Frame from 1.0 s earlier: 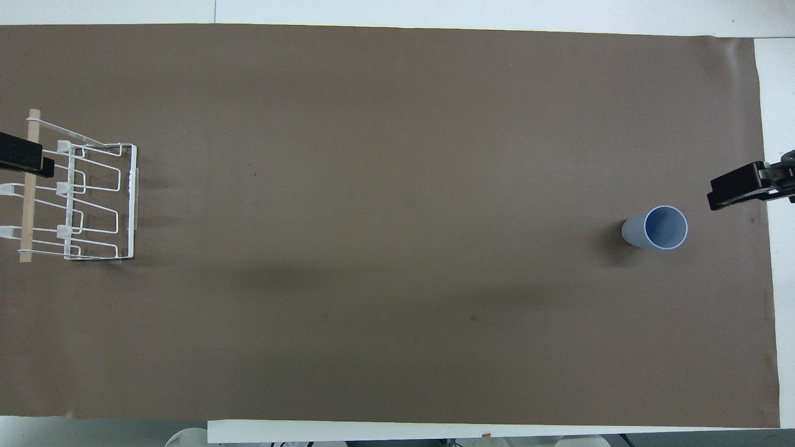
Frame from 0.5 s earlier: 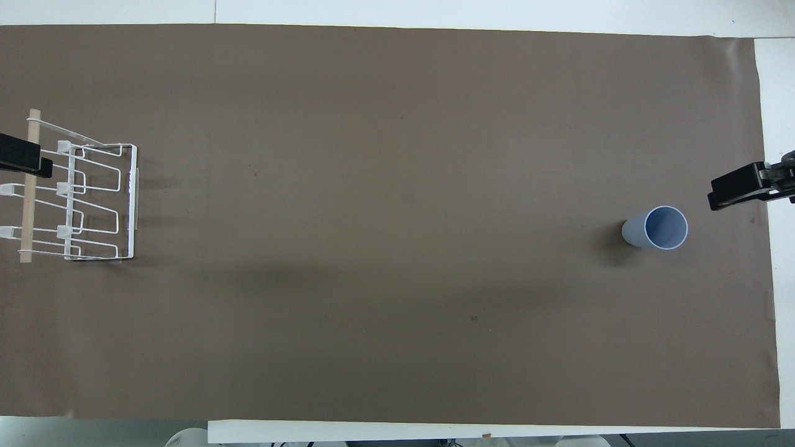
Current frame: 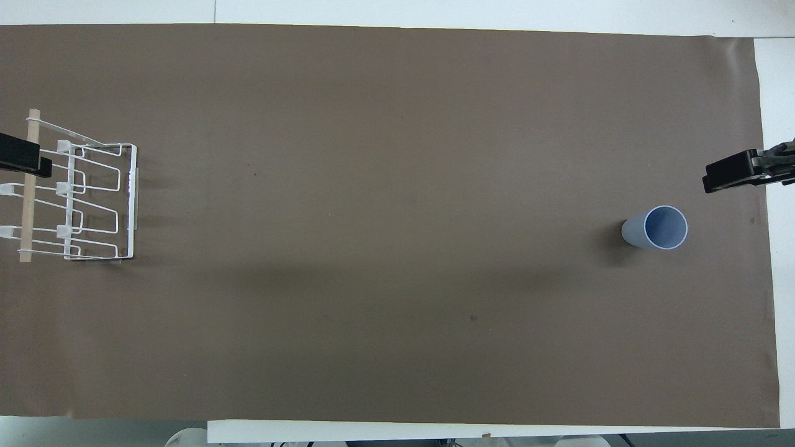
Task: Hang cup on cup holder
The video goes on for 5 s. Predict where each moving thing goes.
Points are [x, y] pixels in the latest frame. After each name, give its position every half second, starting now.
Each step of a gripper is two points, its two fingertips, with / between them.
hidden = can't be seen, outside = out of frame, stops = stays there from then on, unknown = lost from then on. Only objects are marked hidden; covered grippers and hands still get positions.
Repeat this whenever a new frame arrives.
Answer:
blue cup: [656, 228] [656, 228] [656, 228] [656, 228] [645, 220] [521, 187] [386, 176] [321, 187] [301, 201] [297, 206] [276, 198]
robot's left gripper: [39, 168]/outside [39, 168]/outside [39, 168]/outside [41, 173]/outside [39, 176]/outside [91, 177]/[26, 207] [171, 145]/[146, 209] [241, 151]/[238, 223] [280, 159]/[278, 228] [297, 181]/[294, 232] [288, 176]/[286, 228]
robot's right gripper: [782, 176]/[710, 184] [745, 206]/[694, 207] [712, 219]/[667, 226] [685, 226]/[658, 230] [661, 218]/[658, 219] [529, 193]/[528, 192] [392, 185]/[390, 183] [331, 205]/[329, 203] [314, 221]/[312, 219] [311, 222]/[309, 221] [323, 208]/[317, 203]

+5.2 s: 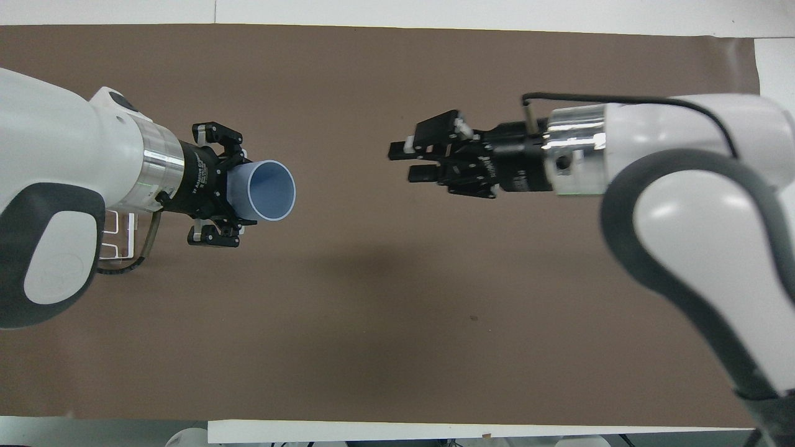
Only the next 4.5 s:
blue cup: [260, 191] [195, 179] hidden [20, 118] [25, 118] [38, 124] hidden hidden [89, 159] [94, 153]
robot's left gripper: [248, 167]/[248, 217] [154, 154]/[147, 200] [78, 136]/[56, 175] [16, 101]/outside [23, 100]/[1, 140] [41, 106]/[21, 145] [50, 95]/[28, 143] [34, 110]/outside [78, 143]/[15, 172] [86, 181]/[15, 182]
robot's right gripper: [405, 175]/[389, 156] [633, 170]/[602, 148] [741, 189]/[679, 187] [791, 224]/[717, 224] [769, 216]/[694, 222] [772, 220]/[701, 220] [777, 210]/[705, 211] [781, 191]/[708, 192] stops

